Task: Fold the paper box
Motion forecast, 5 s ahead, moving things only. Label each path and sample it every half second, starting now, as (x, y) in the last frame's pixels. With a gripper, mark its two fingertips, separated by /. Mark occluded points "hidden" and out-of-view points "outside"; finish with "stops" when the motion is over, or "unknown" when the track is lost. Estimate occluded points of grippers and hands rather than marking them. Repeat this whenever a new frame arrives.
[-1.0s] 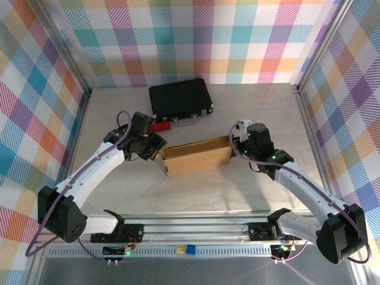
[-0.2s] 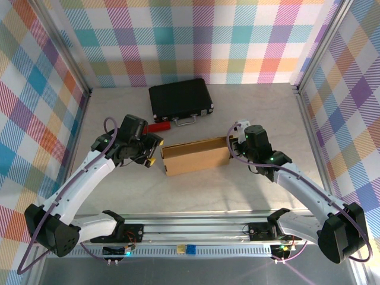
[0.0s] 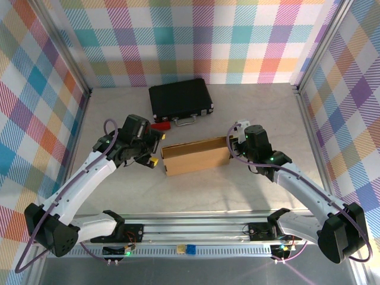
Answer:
robot's left gripper: (157, 159)/(163, 139) (164, 164)/(165, 146) (165, 156)/(165, 144) (165, 155)/(164, 147) (164, 156)/(164, 150) (163, 157)/(163, 151) (163, 157)/(163, 151) (163, 157)/(163, 151) (163, 157)/(163, 151) (162, 162)/(163, 156) (162, 178)/(163, 172)
robot's right gripper: (231, 141)/(231, 141) (231, 140)/(231, 140) (231, 141)/(231, 141) (230, 142)/(231, 141) (227, 147)/(236, 145) (223, 152)/(236, 148) (224, 143)/(236, 146) (229, 145)/(234, 151) (229, 150)/(230, 151) (230, 154)/(231, 155) (232, 172)/(235, 174)

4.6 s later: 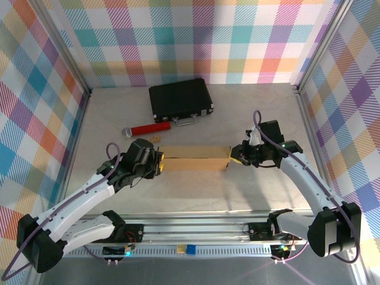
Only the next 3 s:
robot's left gripper: (161, 164)/(162, 158) (161, 182)/(163, 175) (146, 166)/(154, 148) (98, 150)/(121, 139) (108, 160)/(128, 154) (117, 147)/(136, 143) (120, 139)/(139, 137)
robot's right gripper: (230, 157)/(232, 158) (233, 174)/(236, 177) (235, 154)/(253, 164) (265, 147)/(288, 154) (249, 153)/(270, 153) (252, 144)/(271, 144) (250, 135)/(270, 134)

